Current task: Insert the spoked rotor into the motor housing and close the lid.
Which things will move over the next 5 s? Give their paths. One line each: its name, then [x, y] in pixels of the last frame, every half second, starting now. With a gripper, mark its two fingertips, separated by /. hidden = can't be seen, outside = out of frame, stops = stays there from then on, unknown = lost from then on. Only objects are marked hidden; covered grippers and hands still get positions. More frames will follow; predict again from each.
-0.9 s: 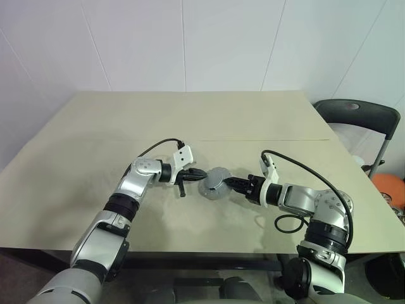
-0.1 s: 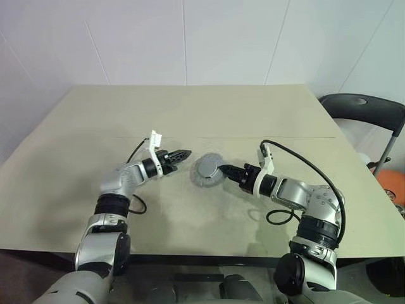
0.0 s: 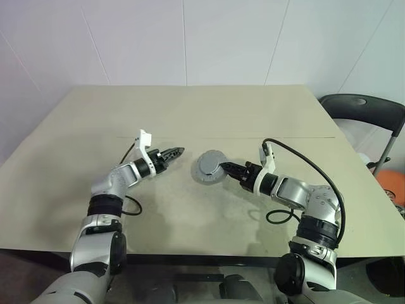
grey round motor housing: [211, 167] [209, 157] [206, 149] [198, 150] [194, 148] [192, 144] [192, 141] [194, 141] [173, 135] [145, 137] [137, 146]
left gripper: [185, 149]/[182, 153] [188, 150]/[184, 158] [193, 149]/[189, 162] [202, 145]/[197, 162] [200, 138]/[195, 153] [197, 133]/[193, 146] [197, 131]/[193, 144] [198, 131]/[195, 144] [175, 125]/[174, 136] [146, 125]/[147, 136] [139, 136]/[139, 145]
right gripper: [220, 164]/[222, 167] [217, 155]/[220, 158] [214, 148]/[216, 152] [206, 149]/[208, 153] [205, 146]/[207, 151] [203, 141]/[205, 146] [202, 138]/[206, 145] [208, 133]/[213, 146] [210, 132]/[216, 145] [213, 130]/[220, 140] [212, 129]/[220, 139]

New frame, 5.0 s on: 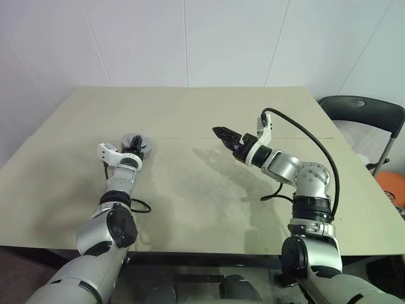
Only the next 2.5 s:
grey round motor housing: [137, 146] [135, 152] [135, 159] hidden hidden hidden
left gripper: [139, 136]/[139, 145] [140, 135]/[140, 151] [142, 153]/[138, 163] [157, 133]/[173, 144] [168, 133]/[186, 148] [171, 138]/[187, 155]
right gripper: [212, 129]/[220, 139] [213, 130]/[221, 139] [215, 133]/[223, 141] [240, 138]/[228, 141] [249, 135]/[233, 142] [250, 138]/[235, 147]

